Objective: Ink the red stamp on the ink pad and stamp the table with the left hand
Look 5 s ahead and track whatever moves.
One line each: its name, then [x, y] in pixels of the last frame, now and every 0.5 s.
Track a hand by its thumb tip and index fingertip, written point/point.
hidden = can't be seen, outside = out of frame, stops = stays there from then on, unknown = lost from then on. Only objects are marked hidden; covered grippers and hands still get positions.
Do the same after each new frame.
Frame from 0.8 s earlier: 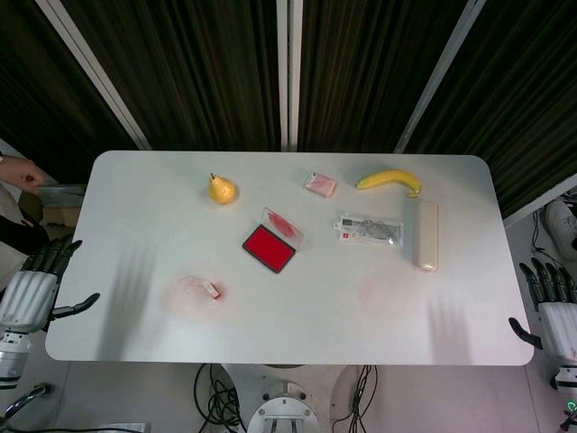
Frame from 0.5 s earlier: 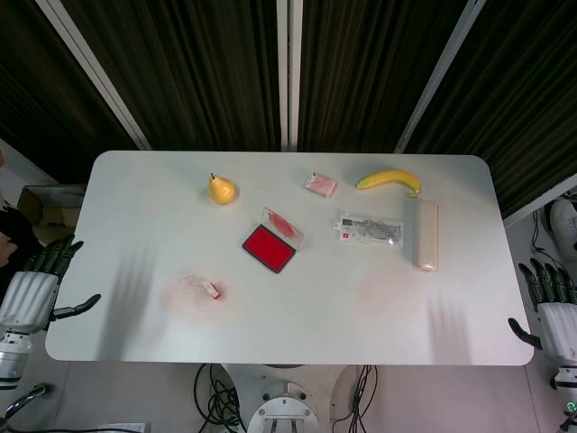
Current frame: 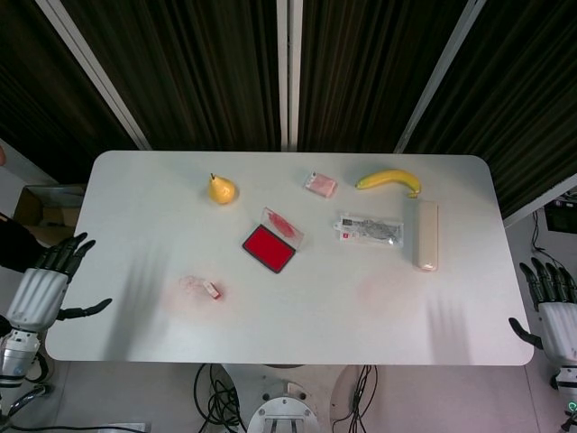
small red and white stamp: [212, 290] [212, 290] [212, 290] [212, 290] [212, 290] [213, 289] [212, 288] [221, 276] [251, 257] [269, 247] [272, 244]
left robot hand: [111, 300]/[95, 242] [161, 300]/[172, 263] [202, 302]/[221, 274] [208, 300]/[226, 278] [211, 295]/[222, 281] [212, 293]/[220, 284] [214, 293]/[218, 283] [224, 281]/[226, 270] [254, 263]/[256, 251] [272, 252]/[275, 239] [274, 249]/[277, 237]

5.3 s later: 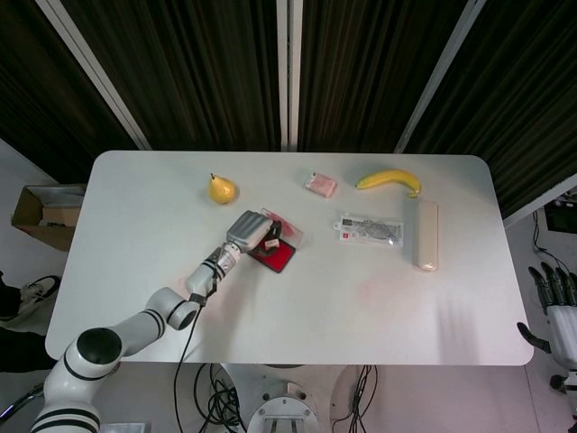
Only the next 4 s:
small red and white stamp: [272, 244] [246, 248] [197, 273] [191, 278] [193, 279] [194, 283] [195, 286] stops
left robot hand: [275, 249]/[277, 237] [249, 252]/[252, 240] [203, 277]/[203, 266] [195, 282]/[196, 270] [193, 279]/[201, 266] [195, 281]/[204, 267] [174, 283]/[179, 263] [138, 284]/[136, 254] [101, 285]/[92, 245]
right robot hand: [518, 323]/[530, 267] [513, 323]/[522, 268] [508, 323]/[517, 267] [509, 323]/[518, 268] [511, 323]/[519, 268] [511, 323]/[520, 268] [513, 324]/[523, 268] [516, 324]/[527, 268] [519, 325]/[531, 269]

